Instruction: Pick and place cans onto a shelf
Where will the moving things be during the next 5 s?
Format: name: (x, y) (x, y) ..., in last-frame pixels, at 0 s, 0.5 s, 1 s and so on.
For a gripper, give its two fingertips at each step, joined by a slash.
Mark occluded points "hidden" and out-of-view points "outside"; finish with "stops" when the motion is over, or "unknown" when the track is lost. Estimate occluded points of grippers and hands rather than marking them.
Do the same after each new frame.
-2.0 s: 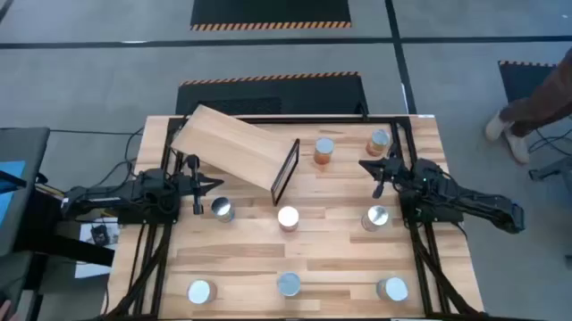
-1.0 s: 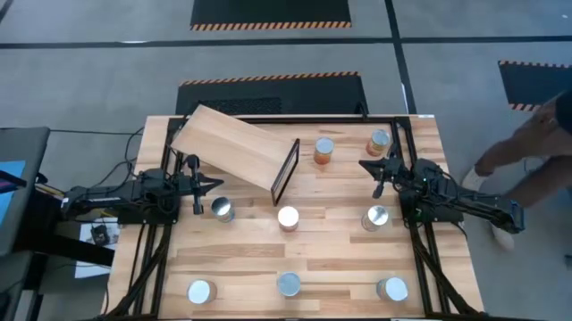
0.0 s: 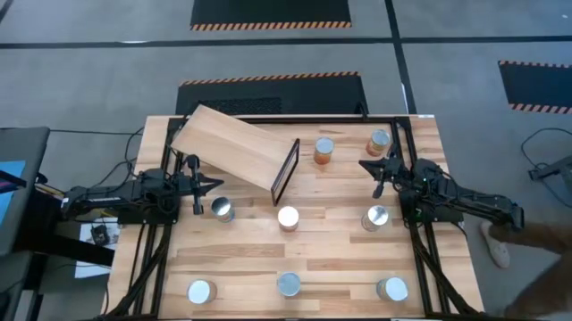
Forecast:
red-orange labelled can: (288, 219) (288, 219) (288, 219) (288, 219) (288, 219) (288, 220) (288, 222) (288, 225) (284, 217) (261, 171) (239, 125)
robot's left gripper: (224, 182)/(224, 182) (224, 183)/(224, 183) (218, 191)/(218, 191) (257, 201)/(257, 201) (285, 229)/(285, 229) (289, 232)/(289, 234) (292, 221)/(292, 228) (292, 221)/(291, 225) (287, 238)/(287, 238) (251, 196)/(251, 196) (225, 106)/(225, 106)

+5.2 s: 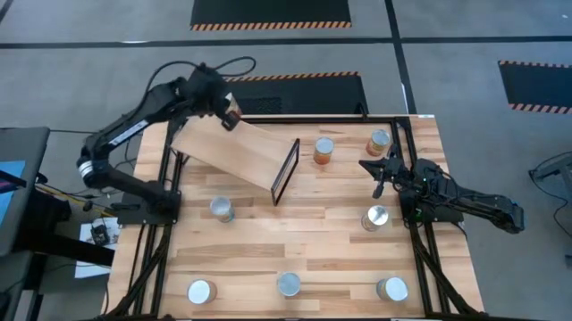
red-orange labelled can: (230, 106) (255, 121) (273, 132) (277, 135) (275, 134) (269, 128) (257, 124) (253, 125) stops
robot's left gripper: (230, 104)/(230, 104) (261, 123)/(261, 123) (276, 136)/(276, 136) (279, 135)/(279, 135) (281, 137)/(281, 137) (273, 126)/(273, 126) (259, 125)/(259, 125) (260, 125)/(260, 125) (256, 123)/(258, 126) (254, 129)/(255, 131) (250, 178)/(250, 179)

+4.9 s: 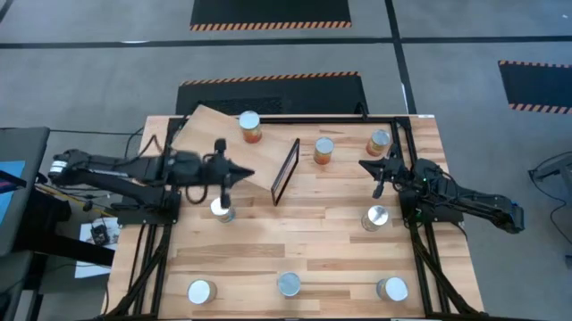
orange labelled can: (324, 151) (324, 151) (324, 151) (324, 151) (324, 151) (323, 150) (324, 146) (322, 133) (296, 118) (287, 126) (281, 132)
robot's left gripper: (253, 173)/(253, 174) (241, 182)/(241, 182) (234, 167)/(234, 168) (233, 158)/(233, 158) stops
robot's right gripper: (359, 162)/(360, 161) (359, 162)/(360, 161) (359, 159)/(359, 159) (340, 156)/(341, 154) (319, 156)/(325, 146) (315, 151)/(318, 145) (319, 147)/(319, 147) (320, 125)/(321, 125) (291, 116)/(291, 115) (282, 129)/(283, 129) (276, 134)/(276, 133)

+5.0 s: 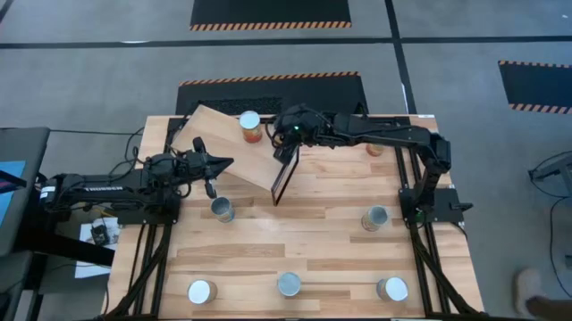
robot's left gripper: (234, 160)/(234, 160) (234, 160)/(234, 160) (234, 160)/(234, 160) (234, 160)/(234, 160) (234, 160)/(234, 160) (234, 160)/(234, 160) (234, 161)/(234, 161) (237, 183)/(237, 183) (227, 206)/(227, 208) (224, 213)/(224, 220) (224, 209)/(224, 213)
robot's right gripper: (276, 134)/(276, 133) (272, 140)/(272, 139) (272, 141)/(272, 139) (271, 143)/(271, 141) (269, 144)/(270, 139) (270, 145)/(272, 134) (302, 157)/(302, 157) (304, 185)/(304, 185) (313, 192)/(313, 191) stops

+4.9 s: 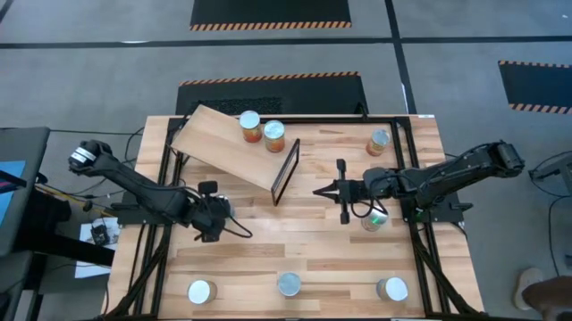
blue labelled can: (223, 208) (223, 206) (221, 164) (225, 135) (225, 126) (228, 122) stops
robot's left gripper: (223, 208)/(223, 214) (219, 212)/(219, 212) (212, 167)/(212, 167) (221, 137)/(221, 137) (221, 129)/(221, 129) (226, 124)/(226, 124) (223, 122)/(223, 122) (224, 121)/(224, 121) stops

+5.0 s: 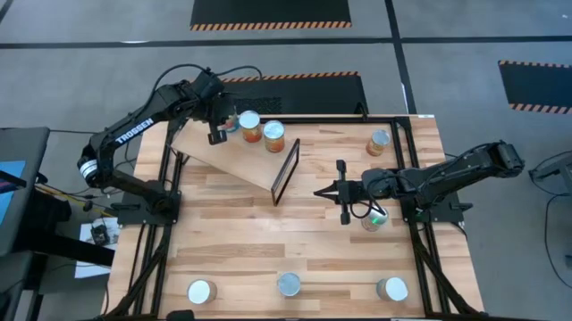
robot's left gripper: (227, 119)/(227, 119) (226, 116)/(227, 119) (227, 116)/(227, 119) (229, 127)/(229, 129) (237, 166)/(237, 166) (242, 189)/(242, 189) stops
robot's right gripper: (314, 194)/(314, 193) (314, 194)/(314, 193) (314, 194)/(314, 193) (314, 194)/(314, 193) (319, 195)/(319, 195) (352, 221)/(353, 218) (373, 223)/(376, 214) (374, 222)/(375, 217) (372, 221)/(374, 216) (372, 224)/(376, 216) (360, 223)/(361, 223)

